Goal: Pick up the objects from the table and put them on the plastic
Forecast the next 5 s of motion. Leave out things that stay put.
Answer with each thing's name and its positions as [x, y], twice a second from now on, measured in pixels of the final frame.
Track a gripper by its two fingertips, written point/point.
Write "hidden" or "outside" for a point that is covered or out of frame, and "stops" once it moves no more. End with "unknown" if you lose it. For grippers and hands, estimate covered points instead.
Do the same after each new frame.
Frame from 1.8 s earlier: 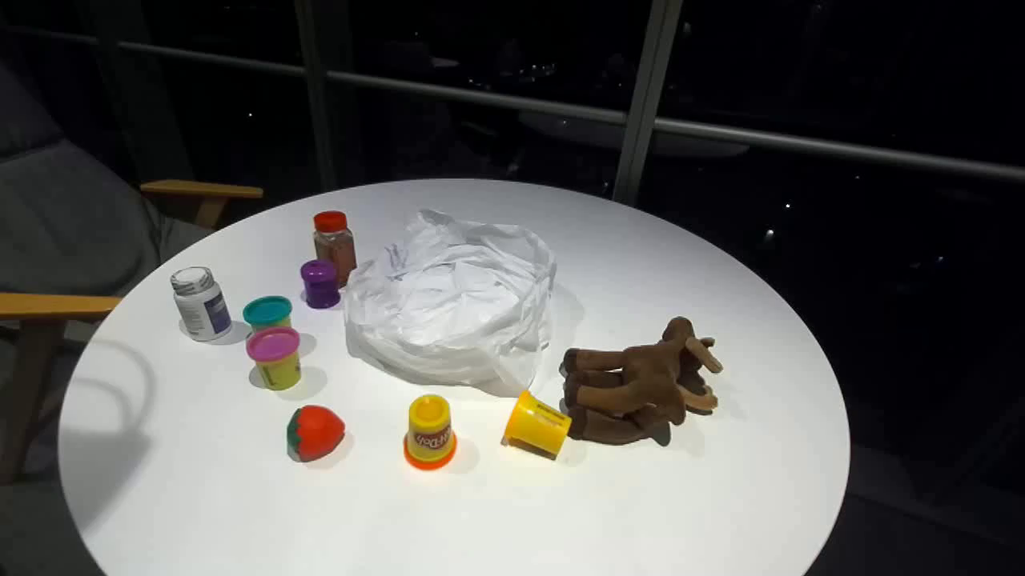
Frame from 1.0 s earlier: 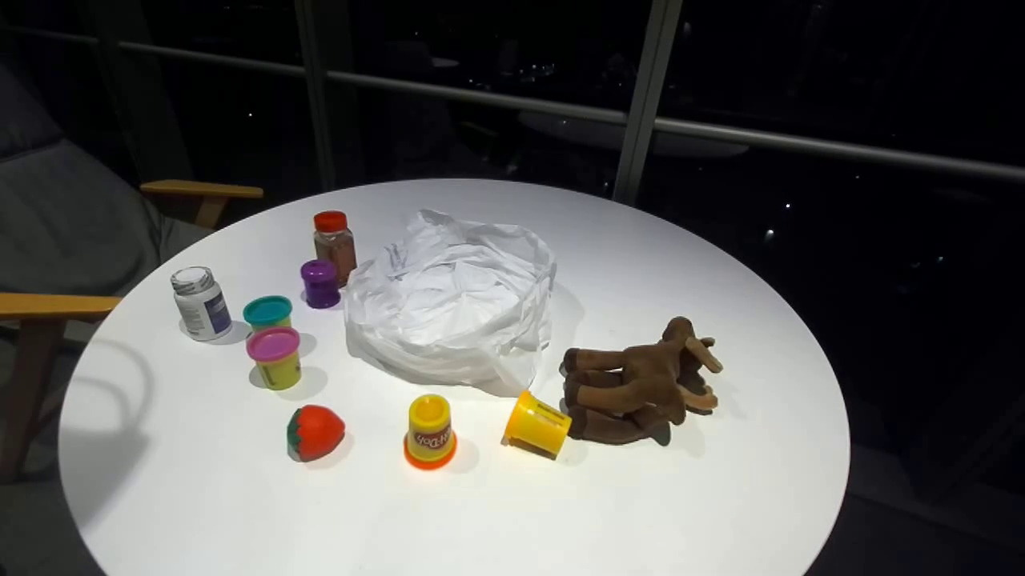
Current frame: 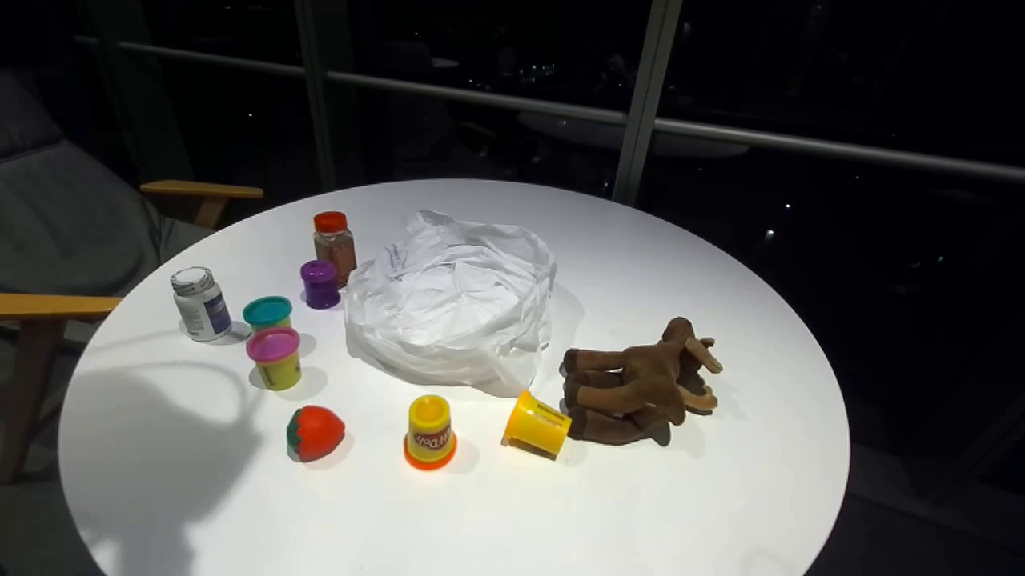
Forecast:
yellow Play-Doh tub with yellow lid: [536, 426] [536, 426] [536, 426] [536, 426] [536, 426] [536, 426] [541, 416] [546, 352] [481, 237] [392, 215] [399, 252]
gripper: [40, 65]/[59, 57] [262, 298]/[271, 226] [362, 398]/[377, 319] [477, 419]/[491, 347] [509, 435]/[527, 371] [522, 471]/[542, 409] [533, 443]/[540, 419] [562, 377]/[566, 354] [477, 235]/[475, 221] [393, 228]/[390, 217] [410, 288]/[406, 276]

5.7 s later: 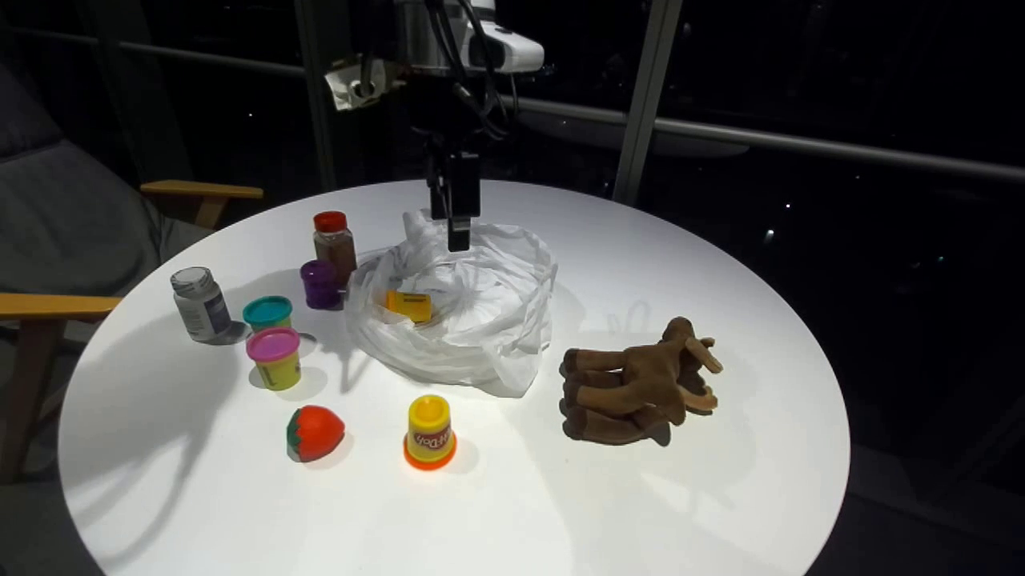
yellow Play-Doh tub with orange lid: [429, 434] [429, 434] [429, 434] [429, 434] [429, 434] [429, 434] [435, 435] [445, 438] [453, 441] [455, 442] [466, 444]
gripper: [461, 250]/[443, 221] [429, 292]/[396, 254] [294, 390]/[265, 333] [284, 385]/[254, 327] [307, 378]/[272, 326] [360, 436]/[321, 376] [415, 463]/[383, 400] [412, 458]/[401, 432] [440, 451]/[438, 446] [441, 440]/[415, 393] [457, 466]/[423, 396]

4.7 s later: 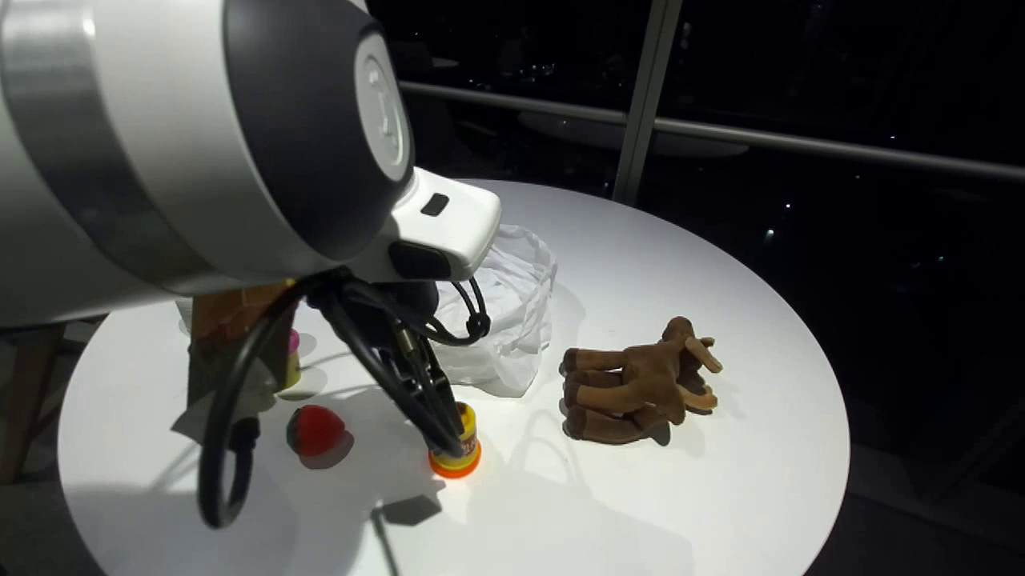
yellow Play-Doh tub with orange lid: [455, 442] [471, 446] [493, 443] [501, 330] [470, 247] [467, 284] [473, 310] stops
gripper: [444, 442]/[411, 382] [457, 476]/[429, 412] [492, 462]/[478, 432] [520, 362]/[501, 339] [457, 224]/[445, 210] [467, 308]/[457, 293] [497, 323]/[477, 293] [459, 295]/[434, 253] [293, 345]/[274, 292] [262, 373]/[231, 328] [274, 431]/[237, 385]

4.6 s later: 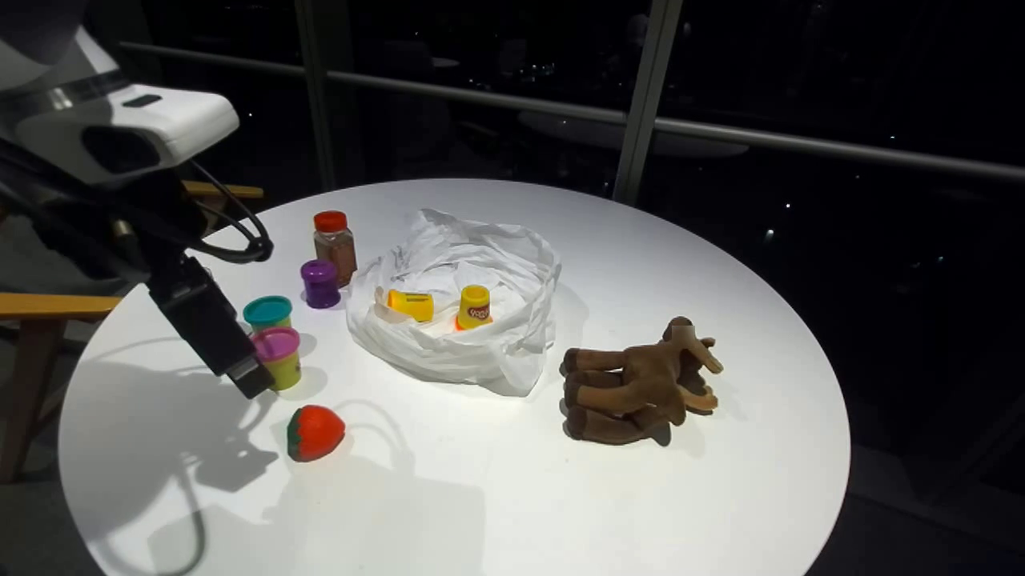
red toy strawberry: [315, 432] [315, 432] [315, 432] [317, 432] [364, 383] [422, 322] [473, 280] [476, 326] hidden hidden hidden
gripper: [262, 383]/[229, 339] [288, 436]/[251, 390] [329, 454]/[294, 405] [327, 458]/[306, 424] [349, 428]/[334, 403] [435, 275]/[422, 254] [483, 298]/[470, 278] [495, 355]/[480, 327] [493, 278]/[463, 235] [310, 253]/[283, 215] [247, 288]/[202, 273]

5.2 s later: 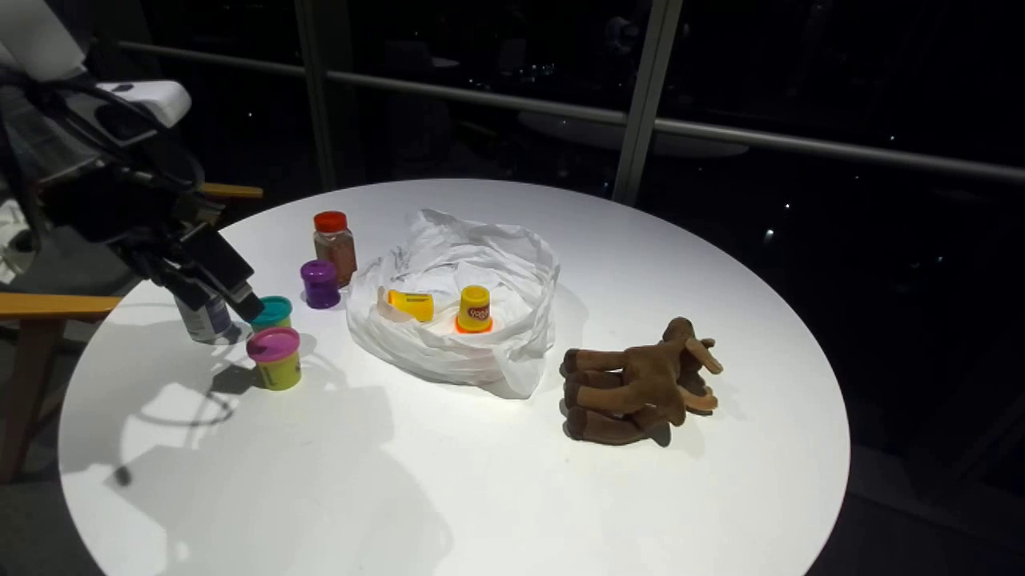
Play-Doh tub with pink lid: [275, 358] [275, 358] [279, 360] [304, 362] [352, 270] [407, 227] [439, 254] [447, 273] stops
gripper: [254, 311]/[202, 302] [283, 348]/[227, 345] [321, 359]/[266, 353] [329, 374]/[303, 371] [365, 287]/[342, 283] [431, 233]/[414, 224] [451, 272]/[439, 261] [460, 289]/[444, 272] [454, 254]/[426, 230] [346, 246]/[305, 234] [208, 288]/[149, 273]

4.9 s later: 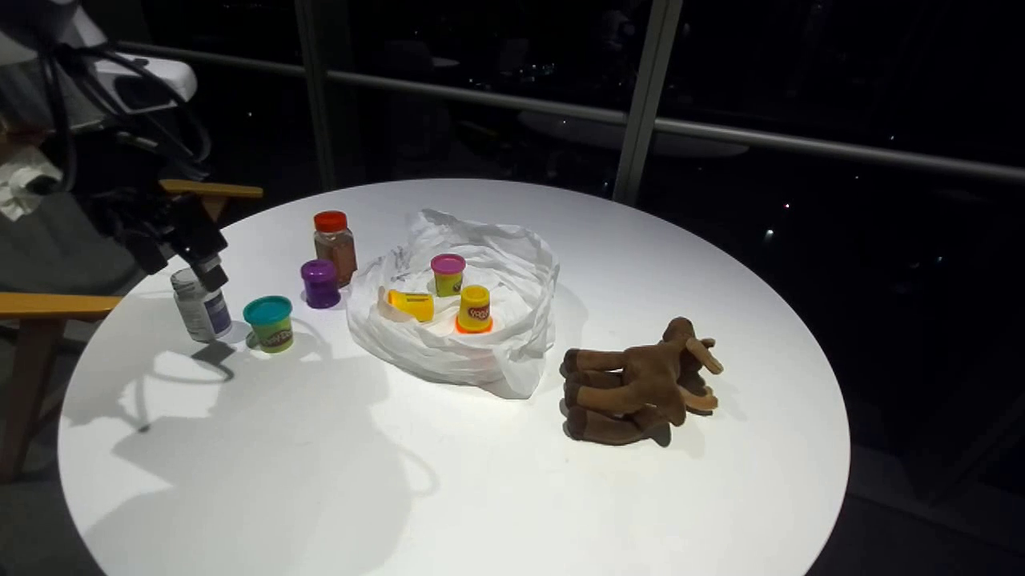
Play-Doh tub with teal lid: [271, 323] [271, 323] [271, 323] [271, 323] [272, 323] [294, 317] [362, 242] [473, 218] [503, 274] [511, 288] [511, 288]
gripper: [217, 282]/[160, 268] [209, 299]/[144, 286] [238, 312]/[160, 319] [285, 311]/[212, 321] [314, 322]/[250, 330] [312, 318]/[278, 322] [380, 241]/[350, 244] [494, 221]/[467, 216] [515, 283]/[495, 270] [522, 296]/[498, 278] [501, 239]/[469, 223]

